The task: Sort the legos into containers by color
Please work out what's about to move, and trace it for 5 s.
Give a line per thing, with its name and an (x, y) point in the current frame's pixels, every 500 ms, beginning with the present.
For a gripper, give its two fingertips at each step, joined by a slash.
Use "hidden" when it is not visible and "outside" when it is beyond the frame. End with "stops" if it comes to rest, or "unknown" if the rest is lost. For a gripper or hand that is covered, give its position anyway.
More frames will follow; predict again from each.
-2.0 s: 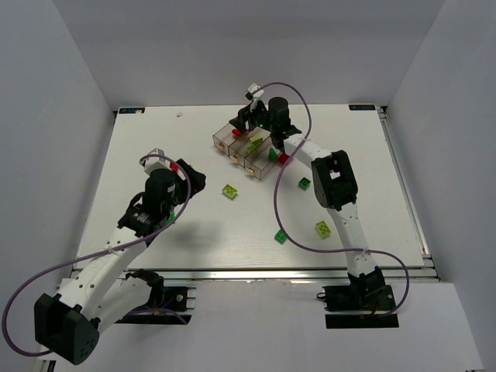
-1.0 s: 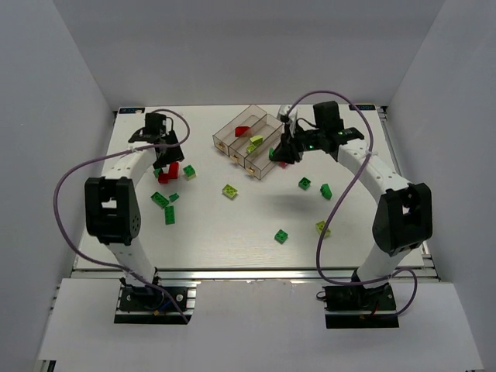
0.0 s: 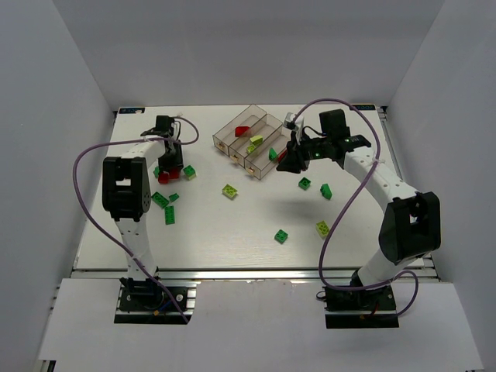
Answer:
red rectangular brick: (174, 170) (180, 149) (211, 129) (231, 118) (231, 126) (230, 139) stops
red rounded brick: (284, 158) (284, 158) (284, 158) (284, 158) (284, 158) (284, 158) (284, 158) (284, 158) (284, 158) (284, 158) (288, 169)
robot's left gripper: (170, 171)/(179, 170) (171, 157)/(179, 155) (212, 126)/(220, 126) (228, 117)/(236, 118) (228, 120)/(236, 121) (223, 118)/(237, 119) (182, 133)/(206, 128) (161, 170)/(184, 160) (161, 175)/(182, 163) (163, 175)/(184, 163) (181, 171)/(198, 160)
robot's right gripper: (276, 168)/(279, 163) (277, 171)/(279, 166) (278, 174)/(280, 170) (279, 176)/(280, 172) (279, 176)/(282, 172) (281, 174)/(286, 166) (283, 168)/(298, 162) (283, 163)/(297, 151) (281, 165)/(294, 152) (282, 165)/(292, 155) (287, 178)/(296, 168)

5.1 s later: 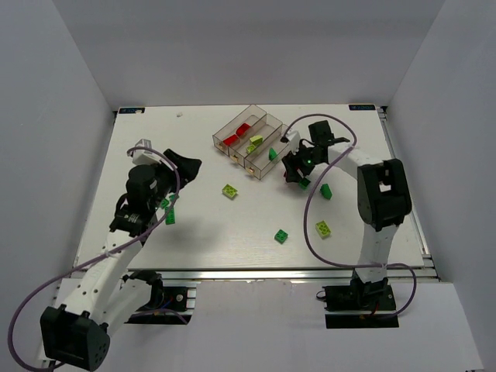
red rounded brick: (289, 172) (281, 177) (271, 184) (262, 190) (263, 184) (232, 150) (223, 130) (227, 128) (234, 134) stops
robot's left gripper: (184, 171)/(200, 161) (229, 176)/(239, 169) (253, 187)/(263, 182) (260, 187)/(269, 184) (261, 185)/(269, 182) (225, 145)/(236, 143) (217, 129)/(228, 126) (220, 122)/(231, 120) (217, 126)/(235, 124) (199, 114)/(222, 110) (160, 154)/(177, 147)
robot's right gripper: (287, 180)/(296, 169) (278, 189)/(278, 171) (265, 198)/(263, 179) (259, 200)/(257, 181) (260, 200)/(259, 176) (268, 200)/(272, 177) (271, 198)/(274, 179) (271, 199)/(275, 180) (272, 200)/(276, 180) (271, 195)/(277, 173) (264, 185)/(267, 173)

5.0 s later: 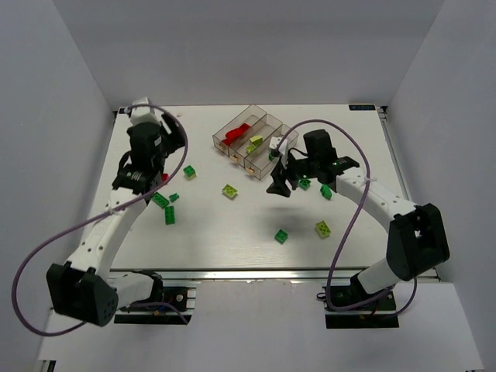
robot's left gripper: (159, 137)/(180, 129) (152, 189)/(169, 181) (156, 184)/(172, 180) (158, 181)/(172, 179) (156, 178)/(173, 176) (157, 175)/(170, 172) (159, 180)/(171, 178) (161, 180)/(170, 178) (165, 182)/(173, 180) (187, 165)/(195, 162) (214, 126)/(223, 123)
robot's right gripper: (266, 190)/(270, 175) (259, 182)/(265, 166) (259, 182)/(266, 166) (260, 182)/(267, 166) (259, 182)/(266, 167) (259, 182)/(266, 167) (259, 182)/(266, 167) (259, 182)/(266, 167) (260, 182)/(267, 167) (262, 179)/(266, 169) (268, 178)/(272, 170)

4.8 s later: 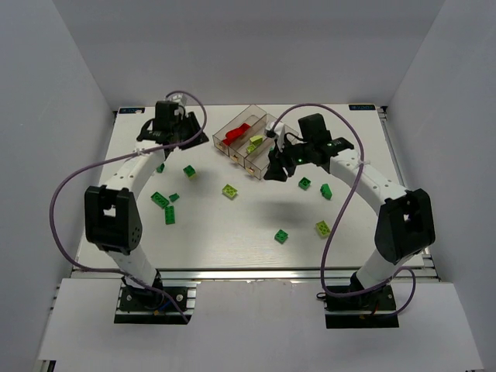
robot's left gripper: (200, 142)/(208, 139) (222, 131)/(230, 129) (227, 126)/(234, 123) (237, 123)/(244, 120) (238, 125)/(248, 120) (233, 105)/(237, 104) (168, 159)/(187, 151) (142, 177)/(160, 165) (133, 192)/(151, 179) stops
robot's right gripper: (264, 177)/(268, 168) (270, 179)/(274, 170) (271, 178)/(275, 169) (271, 180)/(276, 171) (272, 181)/(277, 171) (271, 183)/(280, 166) (253, 186)/(260, 170) (191, 182)/(204, 167) (182, 173)/(199, 162) (183, 177)/(196, 168) (183, 174)/(189, 169)

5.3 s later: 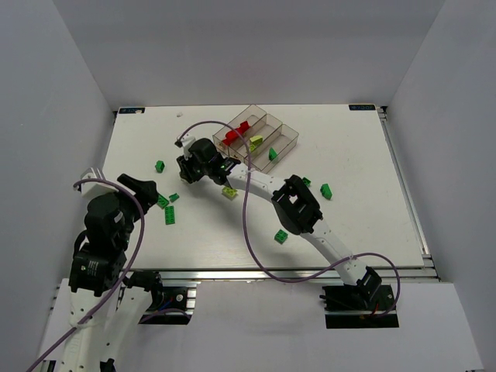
green square brick: hidden (207, 147) (239, 147) (247, 147) (248, 148) (250, 152) (251, 151) (251, 153) (252, 154) (253, 155) (256, 152)
lime square brick: (187, 179) (205, 153) (236, 153) (242, 152) (243, 152) (243, 156) (245, 154) (245, 156) (245, 157) (245, 157) (243, 160)
robot's left gripper: (135, 195)/(153, 181) (159, 183)/(174, 172) (206, 169)/(220, 167) (221, 163)/(237, 170) (228, 159)/(245, 166) (242, 160)/(257, 167) (246, 159)/(250, 161) (241, 158)/(254, 164) (244, 157)/(254, 162) (246, 158)/(255, 163) (243, 163)/(251, 168)
robot's right gripper: (183, 175)/(188, 170) (203, 145)/(207, 140) (240, 149)/(243, 151) (246, 144)/(248, 148) (247, 144)/(249, 149) (248, 148)/(250, 153) (249, 147)/(251, 152) (249, 149)/(252, 154) (249, 149)/(252, 154) (250, 151)/(252, 156) (256, 144)/(259, 149)

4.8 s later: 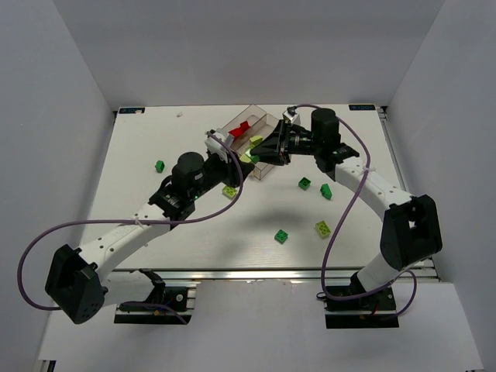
green square brick: (253, 157) (260, 143) (268, 137) hidden (274, 151) stops
lime square brick: (245, 159) (239, 162) (231, 164) (232, 164) (238, 156) hidden hidden hidden (253, 141) stops
robot's left gripper: (245, 160)/(254, 165) (241, 164)/(250, 169) (230, 169)/(239, 169) (231, 169)/(239, 168) (238, 161)/(246, 159) (242, 138)/(250, 133) (249, 141)/(256, 137) (246, 144)/(254, 140) (240, 139)/(253, 133) (202, 158)/(217, 150) (184, 185)/(200, 175)
robot's right gripper: (251, 151)/(253, 156) (259, 140)/(262, 144) (271, 143)/(277, 140) (275, 146)/(280, 141) (270, 148)/(281, 139) (285, 143)/(295, 129) (292, 150)/(293, 148) (292, 156)/(295, 149) (293, 166)/(296, 157) (305, 199)/(309, 190) (316, 226)/(330, 216)

